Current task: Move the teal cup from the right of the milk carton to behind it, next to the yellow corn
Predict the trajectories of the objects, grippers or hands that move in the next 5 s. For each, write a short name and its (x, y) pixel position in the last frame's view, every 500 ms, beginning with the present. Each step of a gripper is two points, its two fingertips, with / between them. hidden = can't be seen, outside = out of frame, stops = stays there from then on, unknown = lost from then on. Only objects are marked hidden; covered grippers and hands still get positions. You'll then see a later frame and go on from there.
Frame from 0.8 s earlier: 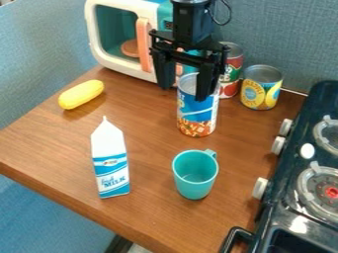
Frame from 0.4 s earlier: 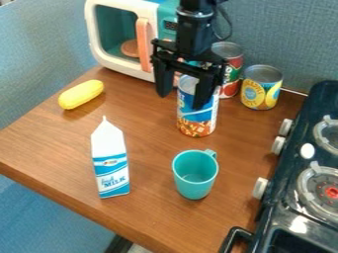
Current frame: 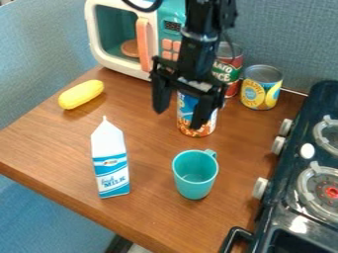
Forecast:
teal cup: (195, 174) (195, 174) (195, 174) (195, 175) (195, 175) (205, 168) (224, 119) (155, 76) (108, 58) (95, 80) (95, 98)
yellow corn: (81, 94) (81, 94) (81, 94) (81, 94) (81, 94) (81, 94) (81, 94) (81, 94) (81, 94) (81, 94) (73, 91)
black robot gripper: (159, 113)/(194, 129) (157, 131)/(190, 148) (155, 150)/(186, 167) (158, 163)/(187, 179) (167, 171)/(186, 179) (178, 166)/(191, 168) (194, 118)/(209, 115) (129, 79)/(143, 76) (86, 64)/(99, 61) (75, 86)/(86, 83) (76, 104)/(86, 101)

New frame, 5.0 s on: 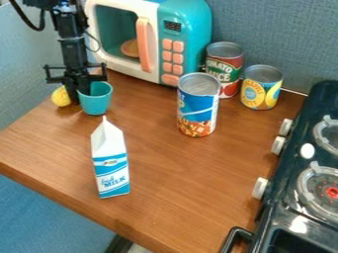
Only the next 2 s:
teal cup: (95, 98) (95, 97) (100, 98) stops
black robot gripper: (76, 104)/(86, 101) (75, 101)/(89, 99) (78, 93)/(104, 92) (96, 81)/(129, 83) (124, 66)/(161, 73)

